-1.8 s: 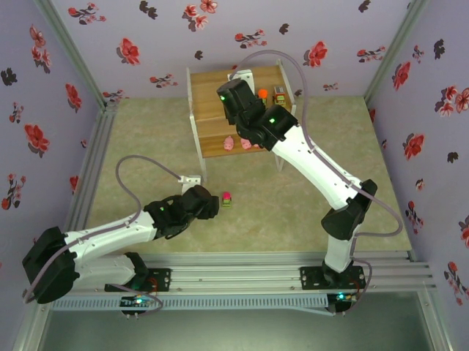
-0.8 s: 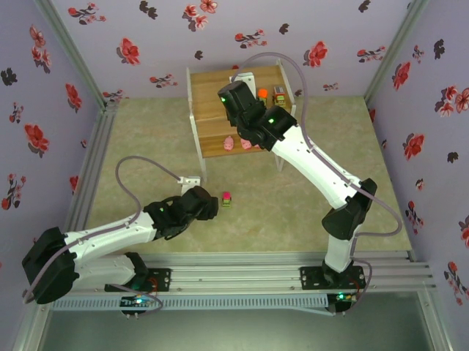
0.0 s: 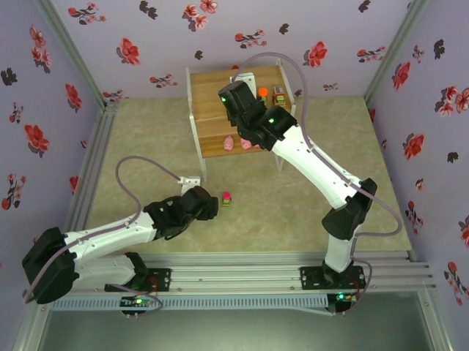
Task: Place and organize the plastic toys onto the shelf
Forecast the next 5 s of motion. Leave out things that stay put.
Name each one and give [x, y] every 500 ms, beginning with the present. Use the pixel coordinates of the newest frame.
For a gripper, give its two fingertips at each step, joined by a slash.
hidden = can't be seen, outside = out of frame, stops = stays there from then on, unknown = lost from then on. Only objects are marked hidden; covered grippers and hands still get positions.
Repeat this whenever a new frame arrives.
robot's left gripper: [190, 200]/[212, 200] [190, 200]/[213, 200] [190, 200]/[213, 201] [193, 199]/[215, 200] [198, 198]/[220, 200] [205, 197]/[227, 200] [212, 198]/[233, 201] [216, 200]/[236, 203] [218, 200]/[236, 202] [221, 202]/[237, 203] [222, 202]/[236, 202]
robot's right gripper: [240, 105]/[252, 103] [240, 104]/[253, 102] [240, 104]/[253, 102] [239, 103]/[253, 101] [249, 109]/[263, 107] [262, 131]/[275, 128] [267, 153]/[280, 150] [265, 177]/[282, 172] [265, 192]/[282, 186] [267, 196]/[284, 191] [267, 200]/[283, 195]

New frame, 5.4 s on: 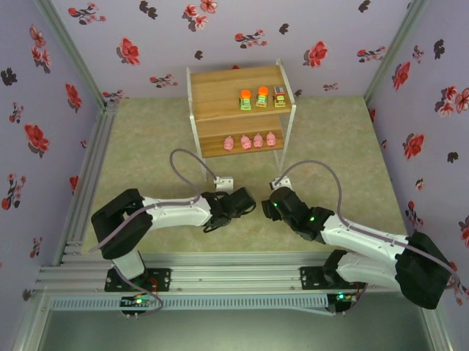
robot's left gripper: [220, 202]/[234, 201] [218, 201]/[231, 201] [219, 202]/[232, 202] [220, 203]/[232, 203] [221, 203]/[233, 203] [222, 202]/[232, 202] [223, 202]/[231, 202] [223, 200]/[230, 201] [224, 194]/[232, 195] [225, 186]/[232, 186] [230, 174]/[237, 175]

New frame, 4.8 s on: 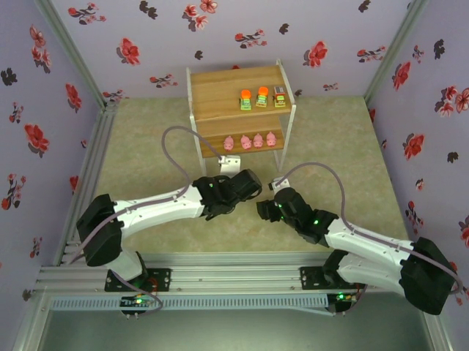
robot's left gripper: [228, 180]/[236, 180] [231, 165]/[239, 166] [234, 155]/[242, 156] [235, 141]/[243, 143] [233, 126]/[242, 128] [228, 110]/[237, 111] [220, 98]/[229, 99] [218, 95]/[227, 95] [218, 94]/[227, 94] [217, 98]/[226, 98] [216, 99]/[226, 99]

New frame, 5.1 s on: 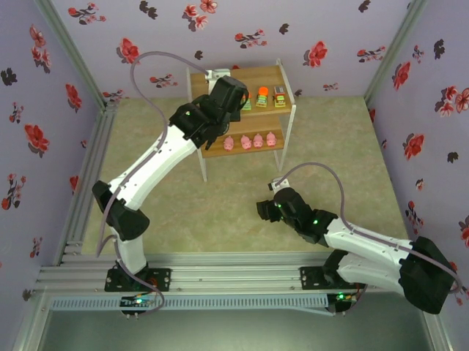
robot's left gripper: [217, 100]/[226, 99] [217, 102]/[228, 101] [217, 102]/[229, 102] [218, 103]/[230, 102] [217, 103]/[232, 102] [218, 103]/[233, 102] [216, 100]/[232, 100] [215, 100]/[233, 100] [210, 104]/[236, 106] [187, 115]/[222, 119] [164, 133]/[199, 137]
robot's right gripper: [261, 202]/[277, 197] [261, 202]/[277, 197] [261, 202]/[277, 197] [261, 202]/[277, 197] [261, 202]/[277, 197] [261, 202]/[277, 197] [261, 202]/[277, 197] [260, 202]/[279, 196] [259, 202]/[283, 194] [261, 198]/[286, 191] [263, 196]/[289, 190]

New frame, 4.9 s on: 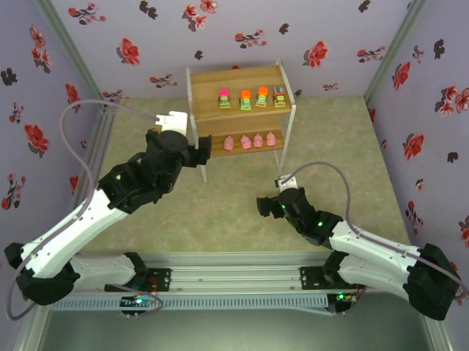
robot's left gripper: [168, 130]/[203, 134] [144, 143]/[179, 144] [140, 152]/[173, 154] [129, 150]/[160, 148] [124, 152]/[154, 150] [124, 159]/[152, 156] [122, 155]/[149, 153] [121, 156]/[148, 154] [120, 159]/[147, 155] [126, 164]/[152, 162] [130, 165]/[155, 163]
robot's right gripper: [263, 196]/[288, 190] [267, 194]/[294, 189] [280, 184]/[308, 182] [297, 171]/[327, 173] [301, 164]/[331, 166] [316, 162]/[343, 167] [320, 161]/[347, 166] [318, 161]/[343, 166] stops

